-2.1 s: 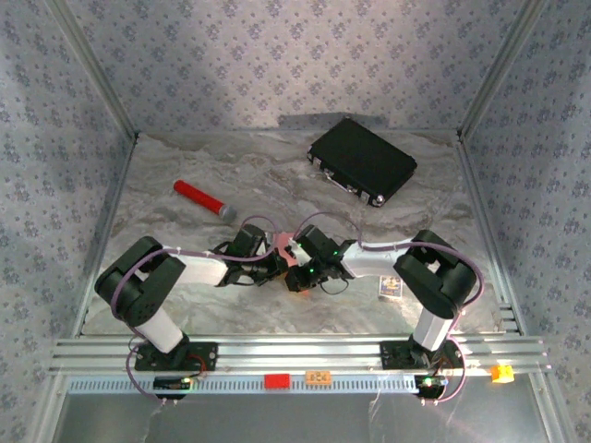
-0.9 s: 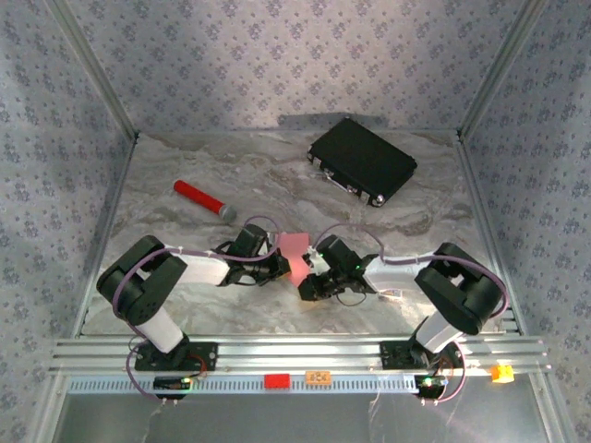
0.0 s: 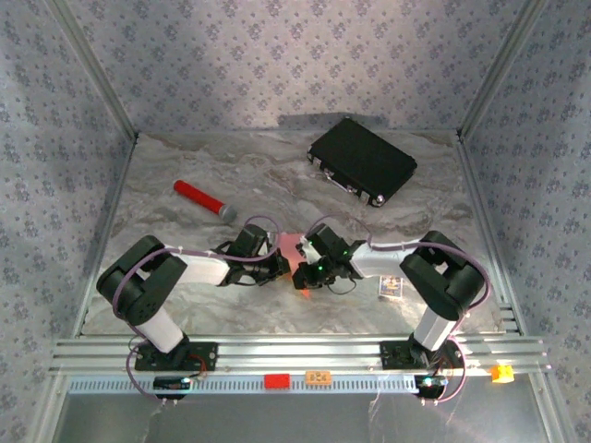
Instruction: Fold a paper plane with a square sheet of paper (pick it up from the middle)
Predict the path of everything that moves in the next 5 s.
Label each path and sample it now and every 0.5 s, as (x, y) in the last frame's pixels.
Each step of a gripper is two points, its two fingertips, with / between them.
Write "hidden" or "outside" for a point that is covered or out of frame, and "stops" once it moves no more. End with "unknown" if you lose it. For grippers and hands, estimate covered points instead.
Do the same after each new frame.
robot's left gripper: (289, 270)/(289, 270) (287, 270)/(287, 270) (292, 274)/(292, 274) (289, 269)/(289, 269) (289, 269)/(289, 269) (286, 267)/(286, 267) (276, 259)/(276, 259) (275, 254)/(275, 254) (289, 263)/(289, 263) stops
robot's right gripper: (294, 286)/(295, 286) (297, 287)/(298, 287) (297, 287)/(298, 287) (297, 287)/(298, 287) (293, 277)/(293, 277) (295, 282)/(295, 282) (295, 282)/(295, 282) (295, 282)/(296, 282) (297, 283)/(297, 283) (288, 275)/(289, 275) (297, 285)/(298, 285)

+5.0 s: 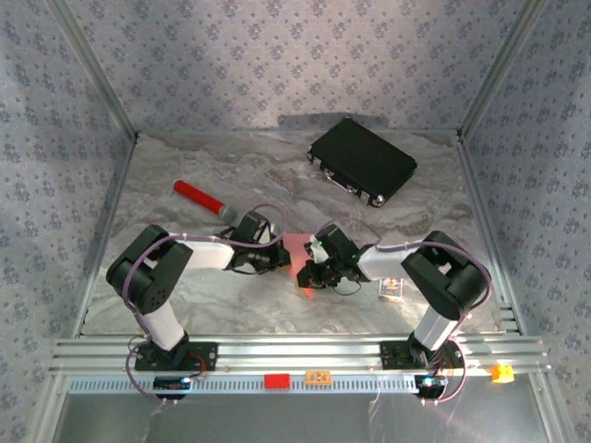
robot's left gripper: (290, 263)/(290, 263) (290, 264)/(290, 264) (288, 265)/(288, 265) (270, 268)/(279, 263) (264, 268)/(274, 263) (268, 269)/(278, 262) (270, 267)/(283, 259) (272, 266)/(284, 258) (271, 267)/(284, 258) (273, 265)/(286, 256) (276, 262)/(287, 254)
robot's right gripper: (297, 285)/(298, 285) (306, 297)/(307, 297) (321, 294)/(322, 294) (312, 271)/(319, 273) (306, 271)/(311, 272) (308, 271)/(308, 271) (308, 269)/(309, 269) stops

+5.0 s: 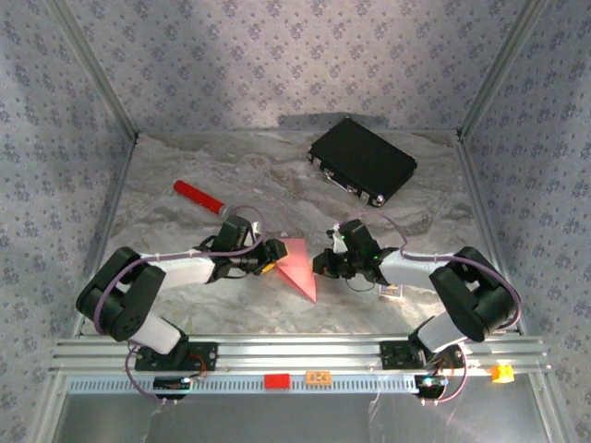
robot's left gripper: (276, 262)/(287, 254) (283, 259)/(285, 256) (283, 256)/(283, 256) (281, 257)/(281, 257) (282, 258)/(283, 257) (284, 253)/(286, 251) stops
robot's right gripper: (312, 267)/(312, 268) (312, 267)/(312, 267) (314, 264)/(323, 265) (307, 269)/(319, 266) (295, 289)/(303, 278) (296, 284)/(301, 278) (301, 279)/(303, 277) stops

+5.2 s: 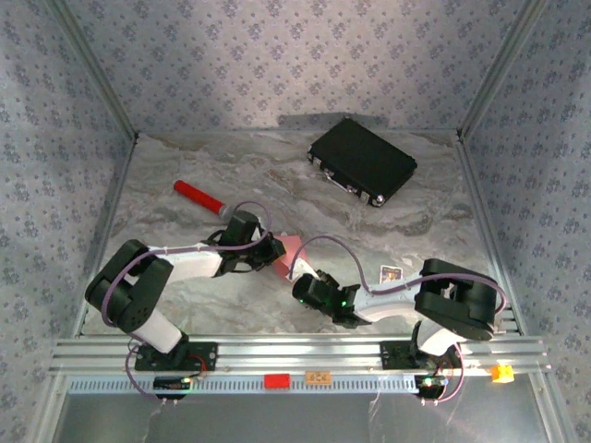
robot's left gripper: (284, 253)/(285, 252) (283, 255)/(287, 251) (276, 255)/(285, 248) (274, 257)/(283, 250) (268, 254)/(280, 245) (262, 253)/(276, 243) (267, 249)/(271, 246) (280, 247)/(281, 246) (285, 253)/(286, 252) stops
robot's right gripper: (304, 279)/(308, 275) (304, 279)/(305, 278) (302, 281)/(305, 278) (300, 281)/(303, 279) (299, 280)/(300, 279) (297, 277)/(298, 277) (295, 274)/(295, 274) stops

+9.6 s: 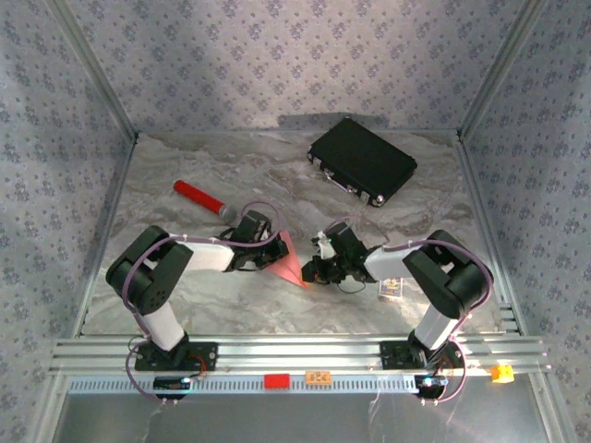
robot's right gripper: (301, 278)/(302, 279) (304, 281)/(305, 282) (307, 284)/(308, 284) (309, 285)/(310, 285) (308, 277)/(311, 277) (288, 269)/(288, 269) (294, 275)/(294, 275) (301, 280)/(301, 280) (310, 289)/(311, 289) (309, 279)/(309, 279) (289, 267)/(290, 267)

